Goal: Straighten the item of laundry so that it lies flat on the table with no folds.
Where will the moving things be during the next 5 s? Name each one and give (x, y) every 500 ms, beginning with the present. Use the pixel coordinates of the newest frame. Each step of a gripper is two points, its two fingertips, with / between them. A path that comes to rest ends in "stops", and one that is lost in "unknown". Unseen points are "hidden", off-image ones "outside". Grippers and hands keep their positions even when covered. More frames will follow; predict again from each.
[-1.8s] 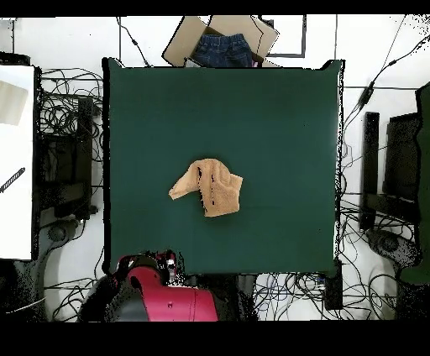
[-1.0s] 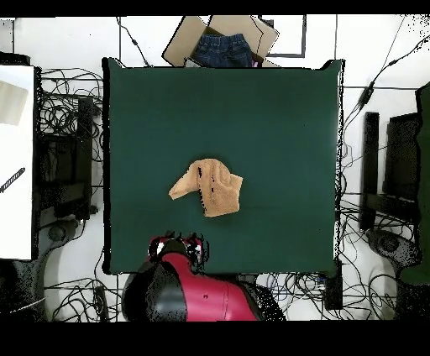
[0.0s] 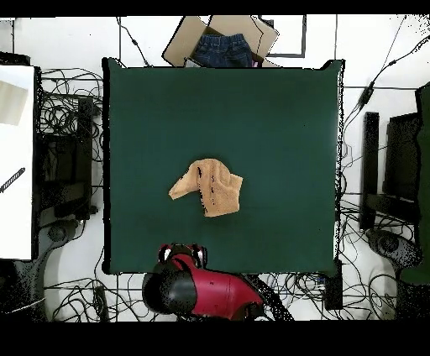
gripper: (179, 242)/(193, 242) (175, 245)/(188, 245) (164, 253)/(178, 252) (163, 245)/(176, 244) (163, 240)/(176, 239) (164, 228)/(177, 227) (168, 216)/(180, 216) (167, 213)/(179, 212) stops

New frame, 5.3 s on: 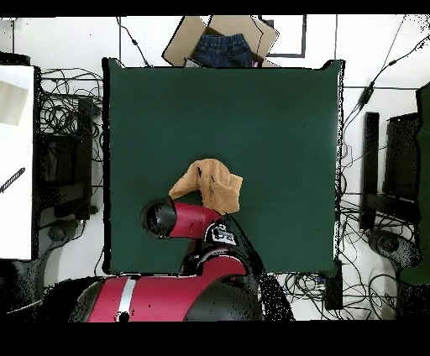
gripper: (167, 212)/(179, 211) (168, 209)/(181, 209) (167, 202)/(181, 202) (169, 195)/(182, 195) (170, 189)/(183, 189) (171, 191)/(184, 191) (173, 190)/(185, 190) (173, 189)/(185, 189) (173, 189)/(186, 189) (176, 187)/(184, 187) (180, 186)/(180, 186)

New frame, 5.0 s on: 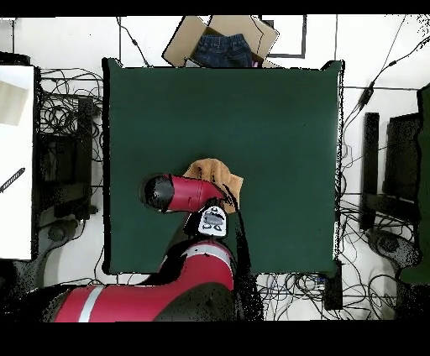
orange towel: (211, 186) (212, 185) (214, 187) (212, 190) (200, 189) (184, 189) (163, 202) (147, 213) (155, 213) (179, 204) (201, 192)
gripper: (180, 186)/(180, 186) (180, 186)/(180, 186) (175, 182)/(175, 182) (170, 192)/(170, 192) (168, 192)/(168, 192) (165, 197)/(165, 197) (139, 228)/(139, 228) (113, 252)/(113, 252) (141, 249)/(141, 249) (157, 236)/(157, 236) (193, 213)/(193, 213)

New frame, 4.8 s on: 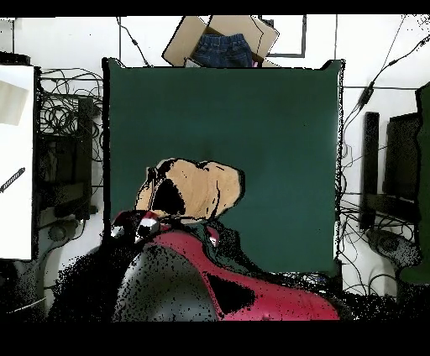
orange towel: (191, 191) (215, 193) (238, 192) (249, 191) (260, 194) (265, 195) (265, 189) (259, 177) (254, 174) (248, 175) (239, 174)
gripper: (179, 218)/(179, 218) (209, 215)/(209, 215) (231, 217)/(231, 217) (250, 214)/(250, 214) (263, 218)/(263, 218) (273, 219)/(273, 219) (270, 207)/(270, 207) (266, 198)/(266, 198) (251, 190)/(251, 190) (240, 186)/(240, 186) (213, 187)/(213, 187)

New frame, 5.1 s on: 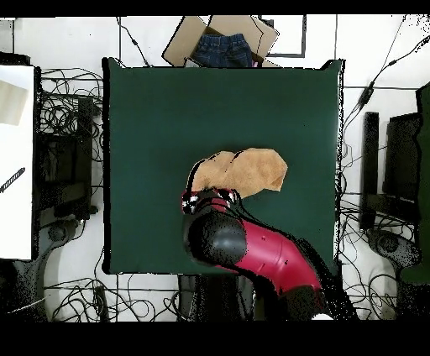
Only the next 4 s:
orange towel: (237, 173) (231, 171) (228, 170) (227, 170) (222, 172) (219, 173) (217, 176) stops
gripper: (206, 188)/(206, 188) (195, 185)/(195, 185) (193, 183)/(193, 183) (190, 186)/(190, 186) (182, 188)/(182, 188) (178, 194)/(178, 194) (176, 206)/(176, 206) (175, 210)/(175, 210) (174, 210)/(174, 210)

